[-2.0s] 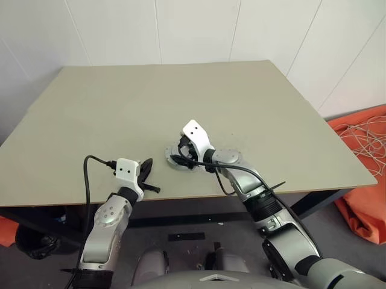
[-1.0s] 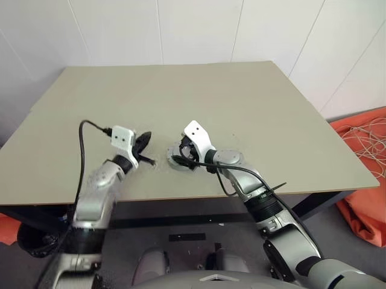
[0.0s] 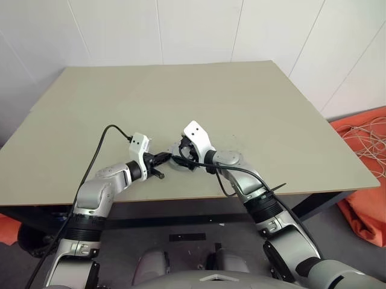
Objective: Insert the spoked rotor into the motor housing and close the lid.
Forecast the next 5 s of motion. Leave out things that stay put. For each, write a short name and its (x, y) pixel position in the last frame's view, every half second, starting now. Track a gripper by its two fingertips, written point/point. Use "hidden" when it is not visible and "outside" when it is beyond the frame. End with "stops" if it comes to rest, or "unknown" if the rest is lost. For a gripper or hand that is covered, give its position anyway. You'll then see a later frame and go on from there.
gray round motor housing: (181, 157) (181, 157) (181, 157) (182, 158) (183, 158) (183, 158) (185, 158) (187, 158) stops
gray round lid: (181, 154) (181, 154) (181, 154) (182, 154) (183, 154) (183, 154) (185, 154) (187, 154) stops
left gripper: (172, 155)/(169, 154) (173, 144)/(170, 143) (173, 148)/(171, 147) (174, 149)/(171, 147) (174, 148)/(172, 147) (175, 148)/(173, 147) (178, 147)/(175, 146) stops
right gripper: (172, 157)/(183, 143) (171, 157)/(183, 143) (171, 157)/(183, 143) (172, 158)/(185, 143) (173, 159)/(188, 144) (177, 160)/(193, 143) (191, 145)/(206, 129) (193, 121)/(198, 121) (194, 139)/(205, 144) (194, 150)/(207, 161) (193, 150)/(204, 163)

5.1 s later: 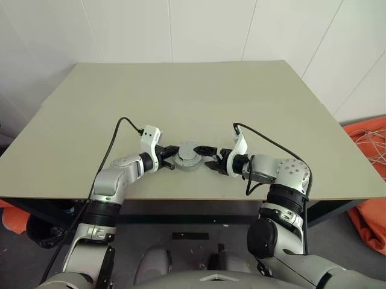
gray round motor housing: (189, 157) (189, 157) (189, 157) (189, 157) (186, 156) (184, 155) (183, 157) (182, 157) (177, 157) (175, 150) (172, 141)
gray round lid: (189, 154) (189, 154) (189, 154) (189, 154) (186, 152) (184, 151) (182, 152) (182, 153) (177, 152) (173, 146) (171, 137)
left gripper: (180, 148)/(178, 146) (179, 148)/(177, 147) (179, 149)/(177, 148) (180, 148)/(178, 146) (177, 148)/(175, 146) (175, 147)/(173, 146) (174, 147)/(172, 146) (174, 147)/(172, 146) (174, 136)/(172, 135) (166, 126)/(164, 127) (148, 139)/(147, 143)
right gripper: (193, 149)/(204, 163) (193, 147)/(203, 162) (192, 145)/(201, 161) (190, 144)/(200, 162) (189, 144)/(198, 159) (191, 148)/(196, 155) (190, 151)/(195, 157) (189, 151)/(194, 157) (185, 151)/(191, 157) (182, 144)/(187, 151) (180, 136)/(186, 143)

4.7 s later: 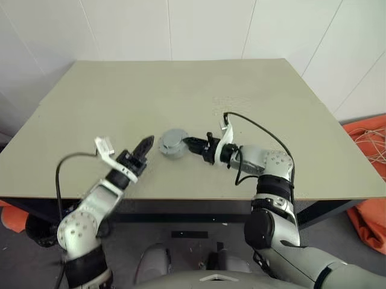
gray round motor housing: (174, 145) (171, 138) (167, 136) (164, 134) (160, 134) (157, 134) (154, 136) (133, 138) (107, 141) (89, 154) (83, 162)
gray round lid: (173, 141) (169, 134) (166, 132) (163, 130) (159, 130) (156, 131) (153, 132) (132, 135) (106, 138) (88, 152) (82, 160)
left gripper: (154, 135)/(152, 138) (145, 141)/(144, 146) (151, 133)/(152, 144) (158, 126)/(159, 143) (161, 123)/(161, 137) (158, 125)/(157, 135) (155, 126)/(154, 137) (133, 128)/(134, 139) (107, 131)/(109, 141) (90, 143)/(93, 153) (83, 149)/(87, 161)
right gripper: (182, 140)/(187, 146) (179, 133)/(185, 140) (176, 131)/(182, 138) (174, 128)/(179, 137) (171, 128)/(176, 137) (168, 128)/(174, 137) (177, 126)/(185, 142) (184, 129)/(192, 145) (189, 133)/(197, 148) (188, 135)/(196, 150) (186, 136)/(195, 151)

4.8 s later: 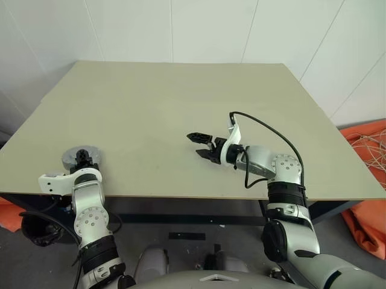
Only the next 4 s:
left gripper: (83, 149)/(86, 159) (85, 149)/(88, 164) (87, 148)/(90, 169) (96, 155)/(97, 174) (124, 153)/(118, 169) (148, 146)/(134, 153) (142, 147)/(132, 147) (136, 145)/(132, 146) (136, 143)/(133, 144)
right gripper: (186, 135)/(195, 151) (185, 136)/(195, 151) (185, 137)/(194, 151) (183, 137)/(192, 152) (182, 139)/(192, 153) (192, 140)/(205, 148) (215, 140)/(230, 139) (230, 141)/(239, 139) (233, 142)/(237, 142)

